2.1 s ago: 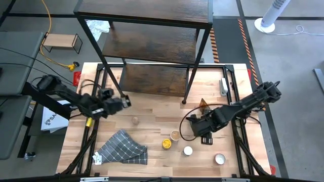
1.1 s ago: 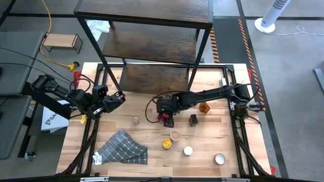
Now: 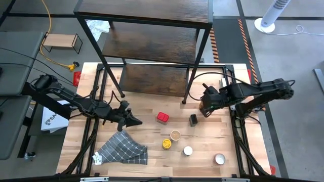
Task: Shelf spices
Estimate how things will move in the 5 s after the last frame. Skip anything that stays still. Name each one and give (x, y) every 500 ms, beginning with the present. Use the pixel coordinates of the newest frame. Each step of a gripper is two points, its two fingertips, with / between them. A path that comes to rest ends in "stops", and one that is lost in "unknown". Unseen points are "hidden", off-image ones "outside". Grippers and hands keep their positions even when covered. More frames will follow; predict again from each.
amber spice packet: (205, 107) (205, 107) hidden hidden hidden hidden hidden hidden (181, 105) (159, 113) hidden
robot's left gripper: (142, 123)/(142, 123) (142, 122)/(142, 122) (135, 112)/(135, 112) (111, 90)/(111, 90) (117, 94)/(117, 94) (117, 93)/(117, 93) (118, 91)/(118, 91) (118, 90)/(118, 90) (116, 88)/(116, 88) stops
robot's right gripper: (206, 107)/(209, 104) (201, 105)/(209, 101) (204, 108)/(204, 108) (199, 103)/(199, 103) (196, 113)/(203, 108) (195, 113)/(202, 109) (196, 113)/(204, 110) (200, 113)/(202, 113) (193, 100)/(194, 100) (162, 117)/(162, 116) (148, 124)/(148, 123)

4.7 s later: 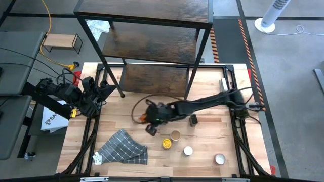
amber spice packet: (145, 118) hidden hidden (145, 125) stops
dark green spice box: (193, 120) (193, 120) (193, 120) (193, 120) (193, 120) (194, 125) (195, 131) stops
paper cup of tan spice: (175, 136) (175, 136) (175, 136) (175, 136) (175, 136) (175, 136) (175, 136) (175, 136) (182, 138) (193, 141) (194, 142)
robot's right gripper: (147, 121)/(148, 121) (148, 125)/(149, 125) (149, 128)/(152, 121) (172, 121)/(175, 115) (193, 111)/(193, 111) (189, 115)/(189, 115) (178, 118)/(178, 118) (159, 133)/(159, 133) (169, 139)/(169, 139) (174, 137)/(174, 137) (161, 139)/(161, 139)

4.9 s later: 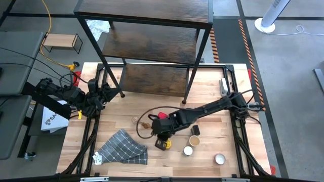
dark wooden three-tier shelf: (149, 44) (149, 44) (149, 44) (149, 44) (149, 44) (153, 44) (165, 42) (164, 43) (159, 46) (156, 49) (154, 51)
yellow-lidded jar: (167, 144) (172, 149) stops
robot's left gripper: (121, 89)/(121, 89) (121, 89)/(121, 89) (124, 92)/(124, 92) (106, 73)/(106, 73) (108, 69)/(108, 69) (115, 67)/(115, 67) (124, 68)/(124, 68) (122, 66)/(122, 66) (124, 71)/(124, 71) (119, 76)/(119, 76) (121, 81)/(121, 81)
robot's right gripper: (158, 139)/(158, 139) (179, 144)/(179, 144) (187, 137)/(187, 137) (198, 129)/(198, 129) (201, 111)/(201, 111) (215, 83)/(215, 83) (208, 77)/(208, 77) (202, 67)/(202, 67) (198, 76)/(198, 76) (195, 90)/(195, 90) (196, 92)/(196, 92)

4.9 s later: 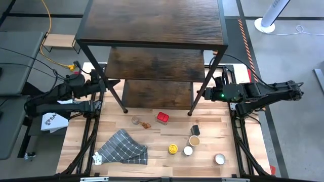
robot's left gripper: (121, 81)/(121, 81) (113, 74)/(113, 74) (101, 104)/(101, 104) (103, 117)/(103, 117) (95, 136)/(95, 136) (117, 169)/(117, 169) (135, 146)/(135, 146) (126, 137)/(126, 138) (134, 145)/(134, 150) (144, 129)/(145, 136) (135, 130)/(137, 136)
robot's right gripper: (196, 92)/(196, 92) (203, 88)/(203, 88) (210, 94)/(210, 94) (223, 138)/(223, 138) (228, 164)/(228, 164) (211, 157)/(211, 157) (203, 160)/(203, 160) (194, 142)/(194, 141) (193, 145)/(193, 140) (200, 129)/(202, 125) (197, 129)/(202, 127)

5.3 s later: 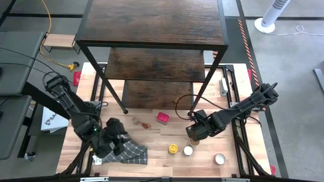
dark green spice box: hidden hidden hidden hidden hidden hidden (163, 120) (161, 118) (160, 115) (171, 107) (173, 104)
robot's left gripper: (128, 133)/(130, 139) (128, 134)/(131, 139) (129, 133)/(132, 138) (132, 133)/(135, 139) (149, 117)/(151, 123) (160, 115)/(159, 123) (166, 118)/(165, 125) (165, 120)/(164, 124) (159, 114)/(159, 118) (172, 106)/(173, 109) (174, 98)/(177, 100)
robot's right gripper: (193, 129)/(200, 127) (192, 129)/(199, 127) (191, 131)/(198, 128) (194, 126)/(197, 125) (174, 121)/(177, 118) (169, 122)/(170, 118) (165, 122)/(166, 117) (166, 121)/(168, 112) (181, 129)/(187, 117) (187, 138)/(196, 131) (187, 138)/(196, 132)

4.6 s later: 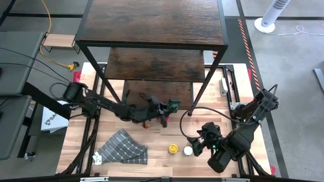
dark green spice box: (174, 105) (173, 104) (172, 103) (172, 103) (172, 103) (173, 102) (176, 101) (178, 102) stops
robot's left gripper: (174, 105)/(175, 107) (174, 98)/(177, 100) (172, 98)/(177, 102) (171, 100)/(176, 106) (162, 109)/(164, 112) (168, 107)/(168, 107) (171, 109)/(171, 109) (168, 98)/(168, 98) (176, 105)/(176, 105) (174, 110)/(174, 110) (172, 104)/(172, 104)
robot's right gripper: (188, 139)/(197, 132) (187, 138)/(196, 132) (189, 137)/(198, 130) (191, 134)/(201, 126) (193, 132)/(202, 124) (193, 132)/(203, 125) (194, 133)/(203, 125) (194, 133)/(204, 125) (194, 132)/(204, 124) (190, 135)/(199, 128) (185, 128)/(185, 128)

